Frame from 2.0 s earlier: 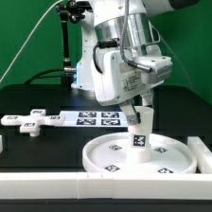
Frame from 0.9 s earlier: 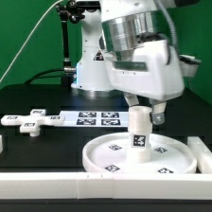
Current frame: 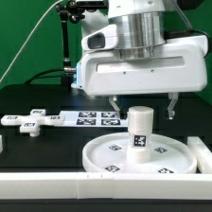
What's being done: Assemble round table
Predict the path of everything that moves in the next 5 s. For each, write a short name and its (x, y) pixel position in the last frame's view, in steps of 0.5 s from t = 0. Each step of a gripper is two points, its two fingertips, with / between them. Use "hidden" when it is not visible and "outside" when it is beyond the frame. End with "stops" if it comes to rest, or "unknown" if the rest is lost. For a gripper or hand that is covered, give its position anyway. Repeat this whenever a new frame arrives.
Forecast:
gripper: (127, 119)/(165, 118) (126, 120)/(165, 116) (129, 122)/(162, 115) (138, 124)/(157, 115) (145, 124)/(149, 115) (145, 125)/(141, 115) (141, 125)/(139, 118) (137, 124)/(145, 118) (133, 124)/(148, 119) (130, 122)/(153, 120) (127, 121)/(156, 121)

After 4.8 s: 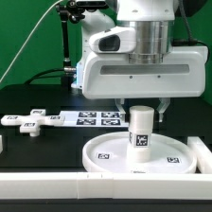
gripper: (130, 122)/(154, 121) (121, 113)/(156, 112) (82, 95)/(119, 92) (68, 104)/(102, 100) (50, 107)/(81, 102) (26, 109)/(56, 103) (18, 111)/(47, 105) (19, 114)/(47, 106) (19, 115)/(47, 108) (19, 118)/(46, 110) (20, 122)/(46, 113)

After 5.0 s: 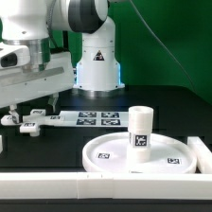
white cross-shaped table base: (33, 121) (33, 121) (34, 121) (34, 121) (42, 121) (47, 122) stops
gripper: (20, 122)/(46, 113) (21, 124)/(46, 115) (24, 122)/(42, 116) (24, 122)/(42, 116) (42, 109)/(60, 104) (58, 104)/(79, 99) (50, 109)/(74, 99) (50, 110)/(70, 100) (50, 116)/(66, 105) (51, 124)/(61, 111) (49, 126)/(60, 112)

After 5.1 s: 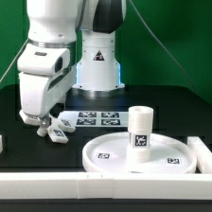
white cross-shaped table base: (47, 122) (47, 122) (46, 122) (47, 121) (47, 119) (53, 109) (61, 98) (78, 92) (86, 91) (90, 80) (100, 72)
gripper: (47, 125)/(58, 112) (44, 126)/(54, 113) (42, 128)/(52, 115) (42, 130)/(51, 117) (43, 128)/(50, 119) (49, 115)/(59, 104) (60, 101)/(71, 87) (79, 99)/(91, 83) (82, 101)/(94, 85) (86, 87)/(100, 72) (93, 83)/(107, 67)

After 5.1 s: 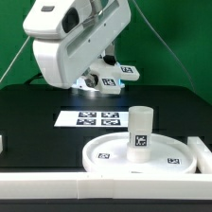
white cross-shaped table base: (102, 71) (114, 71) (125, 71) (133, 72) (136, 77) (139, 80) (142, 82) (144, 85) (145, 89) (145, 93) (142, 96)
gripper: (95, 83)/(109, 67) (100, 83)/(113, 67) (116, 84)/(129, 67) (128, 85)/(140, 68) (127, 88)/(140, 71) (130, 92)/(142, 75) (139, 95)/(151, 79) (138, 97)/(150, 81) (138, 104)/(150, 87) (139, 106)/(151, 89) (134, 109)/(147, 92)

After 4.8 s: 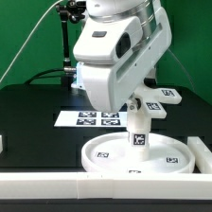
white round tabletop: (138, 156) (135, 156) (133, 156) stops
white cylindrical table leg: (139, 128) (136, 127) (133, 127) stops
white cross-shaped table base: (143, 95) (140, 97) (137, 98) stops
gripper: (137, 107)/(149, 90) (132, 110)/(145, 93) (129, 112)/(146, 90) (130, 102)/(148, 79) (123, 77)/(141, 54) (116, 78)/(137, 56) (110, 56)/(145, 42) (105, 51)/(143, 42) (110, 52)/(147, 43) (111, 45)/(148, 37) (107, 45)/(146, 39)

